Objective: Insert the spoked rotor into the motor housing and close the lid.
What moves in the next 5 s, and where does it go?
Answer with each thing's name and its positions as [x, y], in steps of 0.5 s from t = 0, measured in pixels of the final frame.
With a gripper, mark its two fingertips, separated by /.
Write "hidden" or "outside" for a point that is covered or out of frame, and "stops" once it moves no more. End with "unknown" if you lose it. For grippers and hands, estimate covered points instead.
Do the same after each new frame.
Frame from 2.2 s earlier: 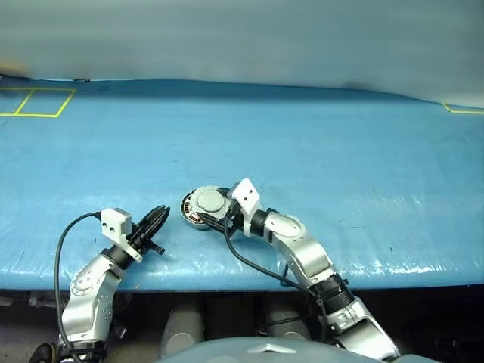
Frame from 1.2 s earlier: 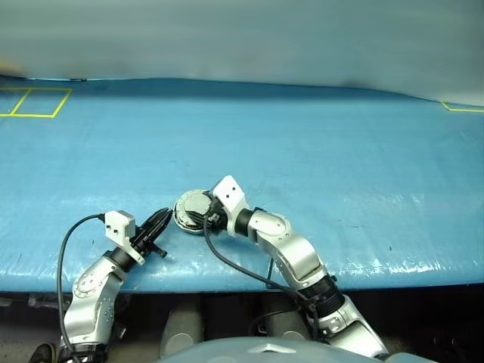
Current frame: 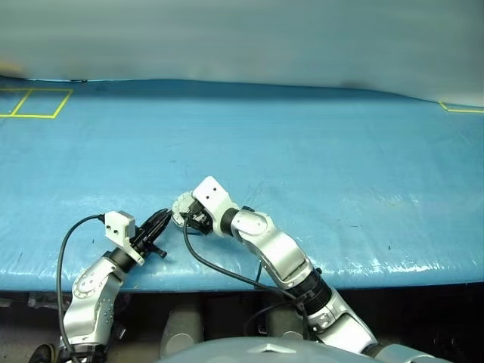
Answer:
round silver lid: [191, 209] [197, 207] [202, 205] [201, 207] [204, 202] [205, 201] [203, 202] [201, 203] [200, 200] [203, 196] [203, 196]
round motor housing: [193, 214] [196, 212] [201, 209] [202, 207] [205, 203] [206, 201] [206, 201] [205, 201] stops
left gripper: [167, 209]/[172, 211] [170, 205]/[175, 207] [173, 201]/[178, 203] [182, 202]/[186, 205] [186, 207]/[189, 210] [187, 211]/[191, 214] [187, 214]/[191, 217] [186, 216]/[190, 220] [182, 221]/[187, 223] stops
right gripper: [181, 214]/[197, 195] [186, 212]/[203, 193] [193, 209]/[209, 190] [191, 211]/[207, 191] [193, 208]/[209, 188] [194, 207]/[209, 186] [194, 211]/[206, 186] [193, 213]/[203, 186] [191, 209]/[201, 184] [194, 204]/[202, 181] [194, 204]/[206, 178]

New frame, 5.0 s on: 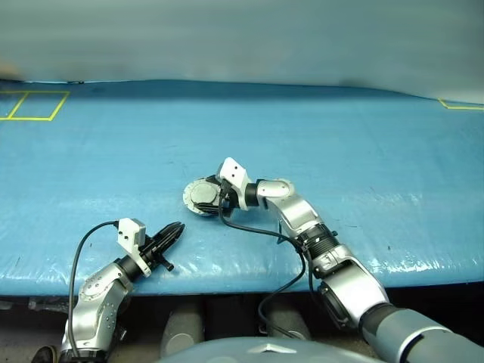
right gripper: [194, 204]/[206, 178] [193, 197]/[204, 168] [210, 194]/[225, 168] [228, 188]/[244, 166] [220, 182]/[232, 166] [212, 180]/[221, 169] [199, 201]/[213, 177] [196, 205]/[210, 180] [197, 204]/[209, 180] stops

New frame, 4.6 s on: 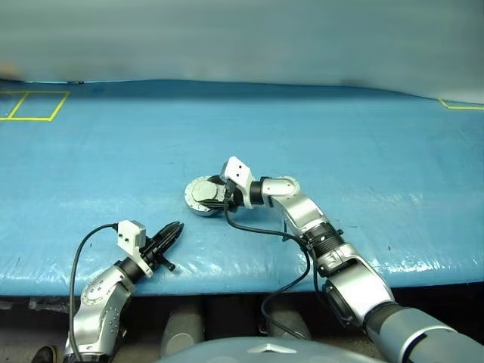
left gripper: [179, 222]/[184, 224] [179, 222]/[184, 224] [179, 216]/[183, 218] [186, 194]/[189, 195] [187, 196]/[190, 198] [188, 200]/[191, 202] [188, 205]/[191, 207] [188, 209]/[191, 210] [186, 206]/[189, 207] [187, 197]/[190, 199] [191, 195]/[194, 196]
right gripper: [198, 202]/[207, 179] [199, 203]/[207, 180] [199, 203]/[206, 179] [198, 202]/[206, 179] [199, 201]/[207, 179] [203, 199]/[214, 180] [214, 193]/[229, 180] [219, 192]/[233, 187] [217, 195]/[225, 197] stops

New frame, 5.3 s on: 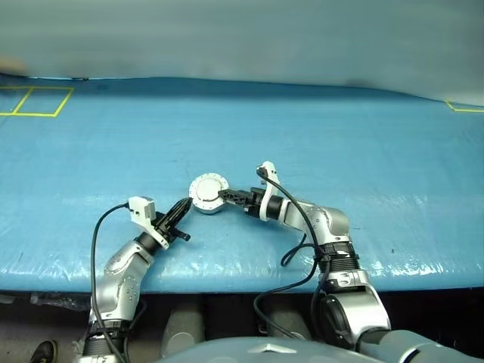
round silver lid: [209, 191] [207, 191] [206, 192] [205, 192] [212, 184] [211, 178] [202, 180] [193, 182] [190, 183] [189, 191] [113, 180]
round motor housing: [209, 194] [207, 195] [207, 195] [206, 196] [213, 188] [212, 183] [203, 184] [194, 185] [191, 187] [189, 195] [114, 185]
left gripper: [189, 197]/[192, 199] [188, 200]/[191, 202] [187, 200]/[190, 201] [187, 200]/[190, 201] [175, 199]/[186, 195] [173, 195]/[185, 187] [176, 189]/[185, 179] [179, 182]/[185, 172] [180, 181]/[185, 170] [179, 188]/[182, 178] [107, 183]/[101, 171]
right gripper: [218, 193]/[224, 197] [219, 193]/[223, 197] [219, 193]/[223, 198] [219, 194]/[222, 199] [227, 185]/[229, 192] [227, 180]/[229, 187] [219, 181]/[222, 187] [212, 182]/[215, 187] [209, 182]/[212, 188] [211, 175]/[217, 184] [217, 174]/[222, 183]

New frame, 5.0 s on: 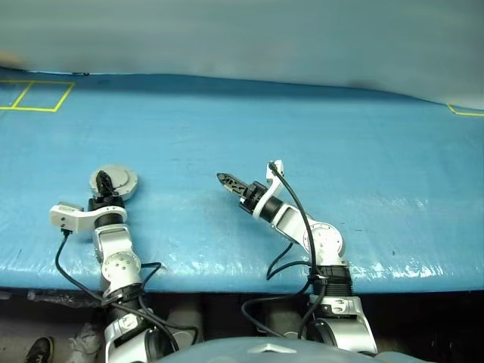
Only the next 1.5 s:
round silver lid: [113, 180] [105, 181] [99, 182] [94, 185]
round motor housing: [114, 185] [107, 185] [102, 187] [96, 190]
left gripper: [107, 183]/[101, 171] [57, 181]/[55, 172] [48, 186]/[64, 165] [200, 176]/[225, 195]
right gripper: [217, 174]/[222, 183] [218, 173]/[223, 182] [229, 168]/[235, 174] [254, 166]/[270, 161]

